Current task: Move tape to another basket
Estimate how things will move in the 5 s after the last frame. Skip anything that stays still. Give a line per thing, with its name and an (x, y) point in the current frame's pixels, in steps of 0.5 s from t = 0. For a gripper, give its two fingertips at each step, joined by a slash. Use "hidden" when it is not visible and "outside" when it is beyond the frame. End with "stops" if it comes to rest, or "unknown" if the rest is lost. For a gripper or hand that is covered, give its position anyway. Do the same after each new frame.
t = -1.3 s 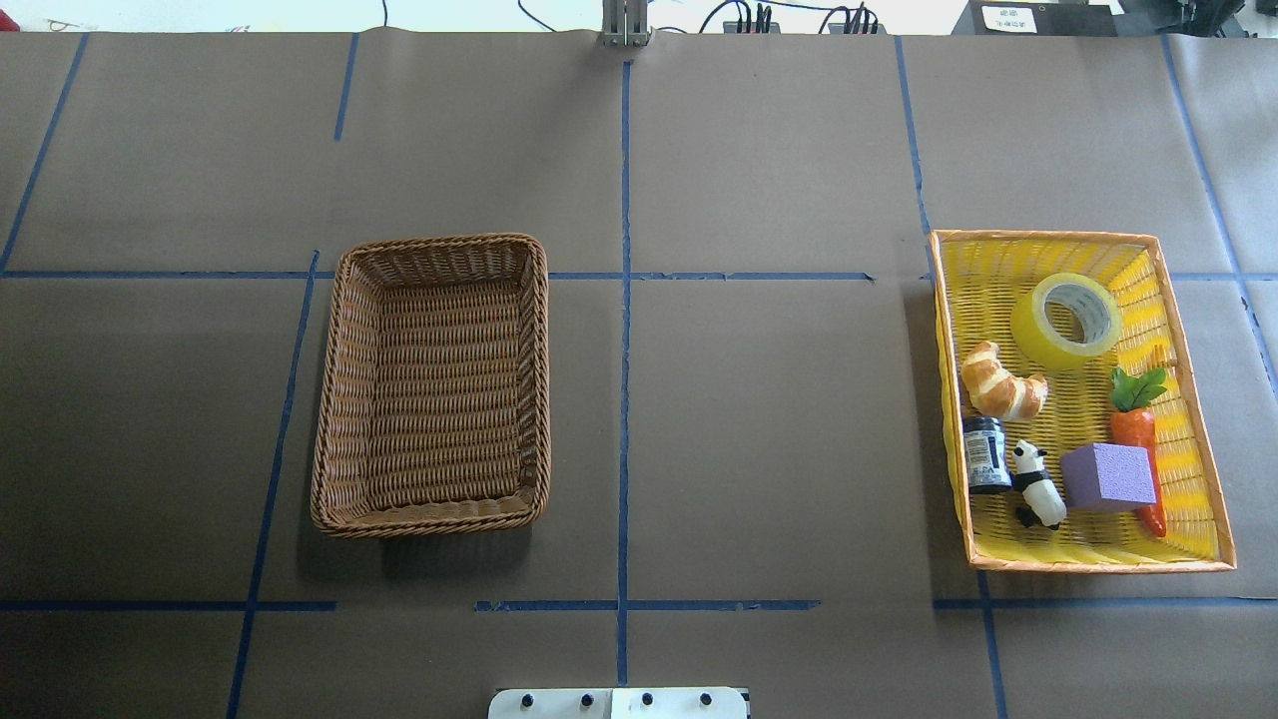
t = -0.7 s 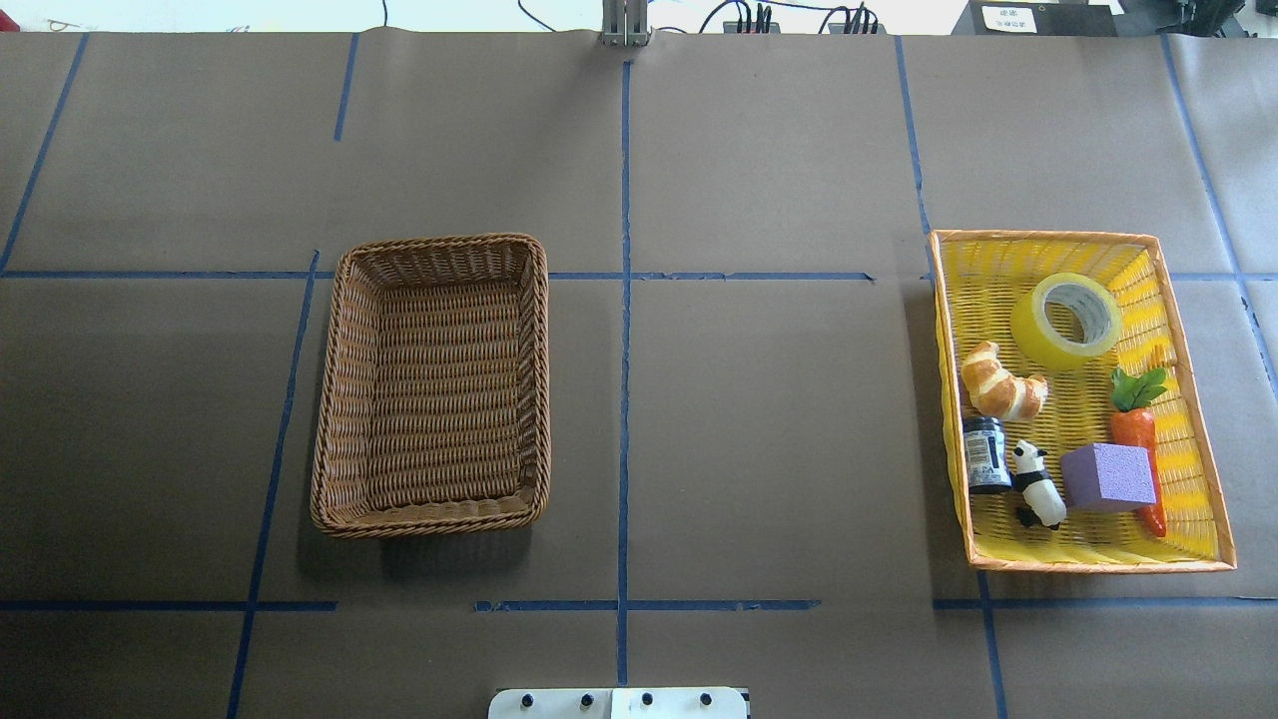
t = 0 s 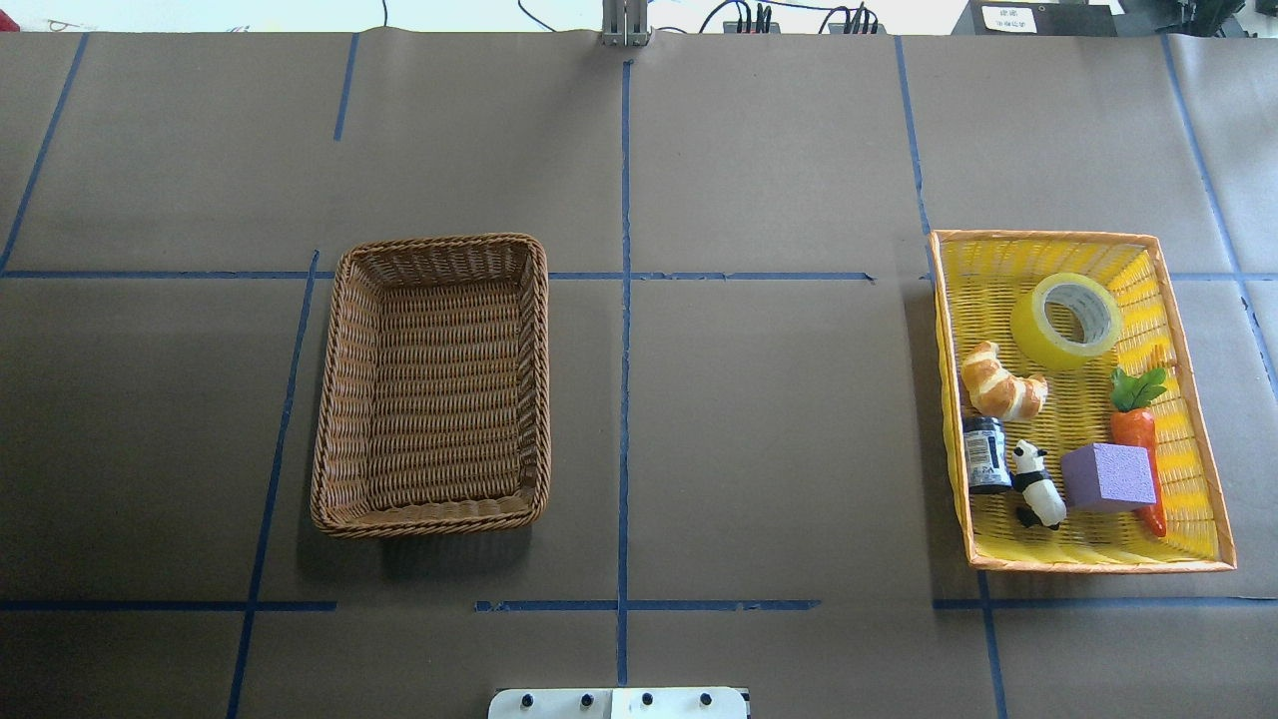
robot's right gripper: outside outside (1227, 273)/outside (1150, 286)/(1221, 290) (1099, 295)/(1167, 299) (1072, 315)/(1138, 317) (1067, 324)/(1134, 325) (1063, 331)/(1130, 333) (1060, 337)/(1126, 338) (1066, 340)/(1112, 341) (1088, 328)/(1102, 328)

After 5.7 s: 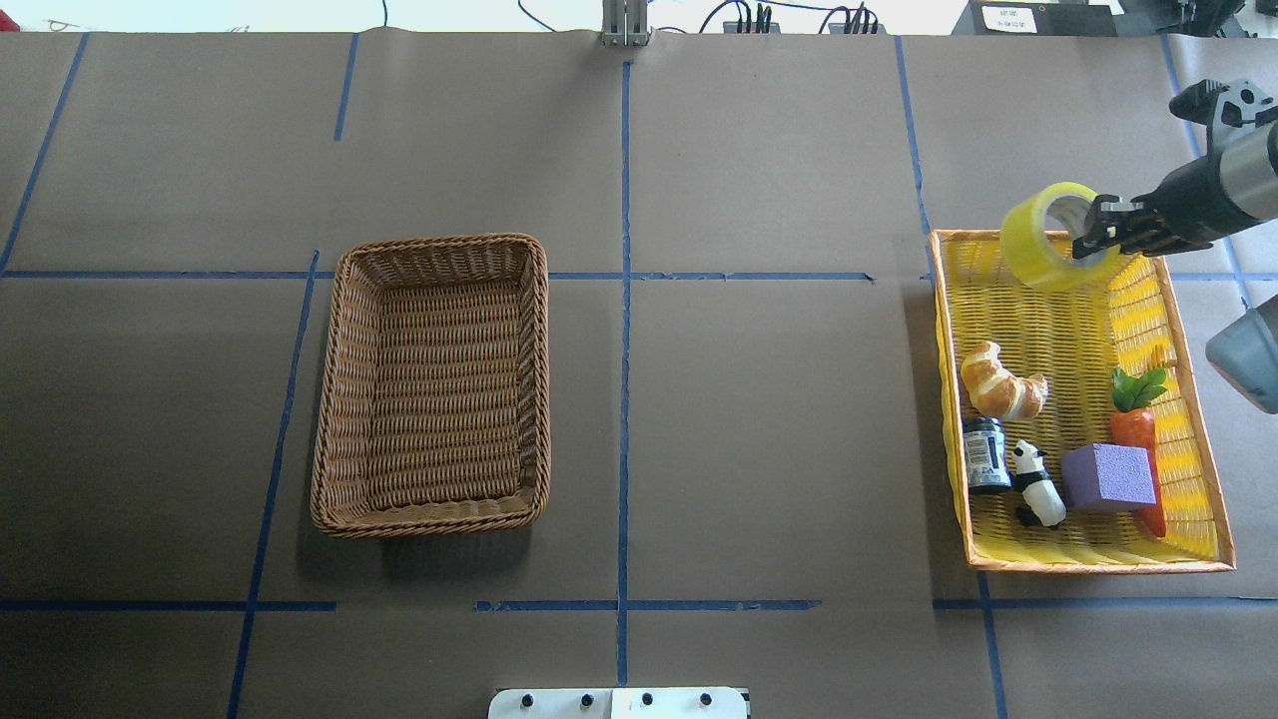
yellow tape roll: (1056, 236) (914, 239) (772, 242) (703, 272) (642, 327) (593, 385) (551, 458) (533, 481) stops
robot's left gripper: outside outside outside/(10, 243) (81, 281)/(127, 257) (184, 288)/(216, 245) (269, 320)/(277, 255) (313, 324)/(291, 222) (360, 322)/(316, 190) (438, 396)/(408, 268) (490, 445)/(467, 316) (511, 464)/(492, 334)
robot's right gripper: (1070, 254)/(1084, 257) (902, 255)/(915, 262) (785, 271)/(796, 280) (708, 298)/(716, 309) (645, 351)/(653, 362) (597, 400)/(604, 411) (551, 477)/(558, 487) (532, 504)/(540, 514) (533, 495)/(541, 505) stops

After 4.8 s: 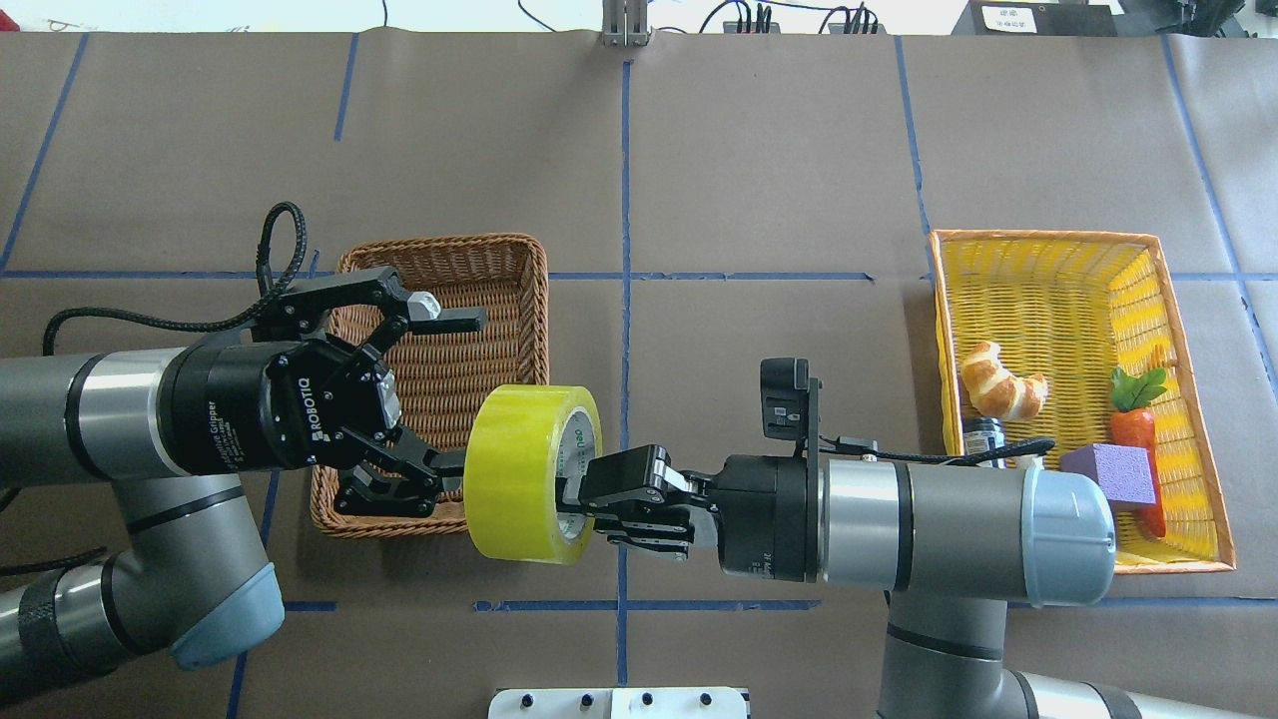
yellow tape roll: (533, 473) (530, 478) (526, 482) (528, 494) (525, 501) (493, 466) (437, 395) (439, 391) (417, 396) stops
robot's left gripper: (504, 456)/(483, 326) (526, 478)/(508, 347) (546, 496)/(530, 366) (561, 475)/(553, 400) (559, 440)/(559, 439) (510, 387)/(509, 387) (474, 347)/(474, 346) (486, 354)/(486, 353) (470, 372)/(470, 372) (473, 413)/(473, 413) (466, 398)/(467, 398)
robot's right gripper: (534, 492)/(542, 502) (531, 495)/(539, 505) (528, 500)/(536, 510) (528, 500)/(537, 512) (533, 478)/(568, 526) (536, 475)/(571, 524) (556, 421)/(598, 472) (637, 331)/(698, 373) (740, 281)/(814, 303) (851, 261)/(933, 260) (906, 248)/(987, 242)

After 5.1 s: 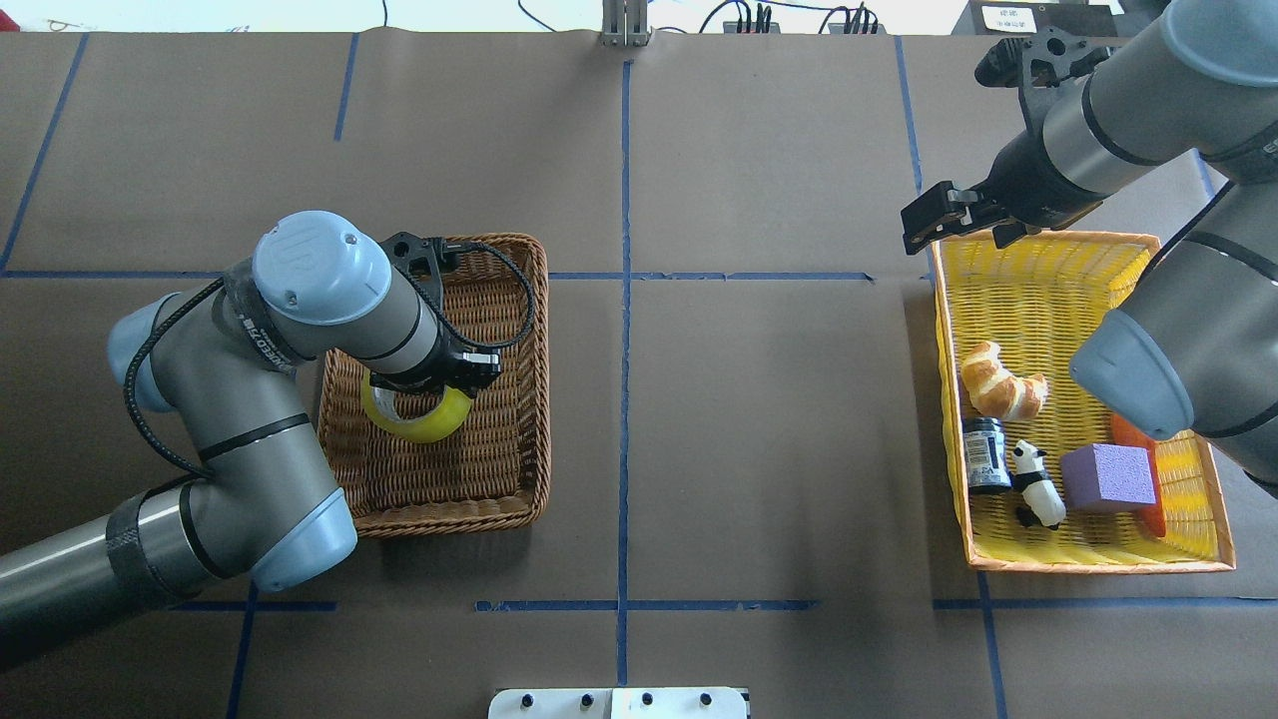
robot's left gripper: (468, 392)/(469, 392) (471, 377)/(473, 377) (435, 365)/(491, 361) (344, 305)/(419, 304) (159, 270)/(233, 278) outside/(33, 285) outside outside outside outside outside
robot's right gripper: (910, 247)/(991, 241) (919, 243)/(1000, 237) (948, 236)/(1029, 225) (1044, 220)/(1125, 197) (1215, 240)/outside outside outside outside outside outside outside

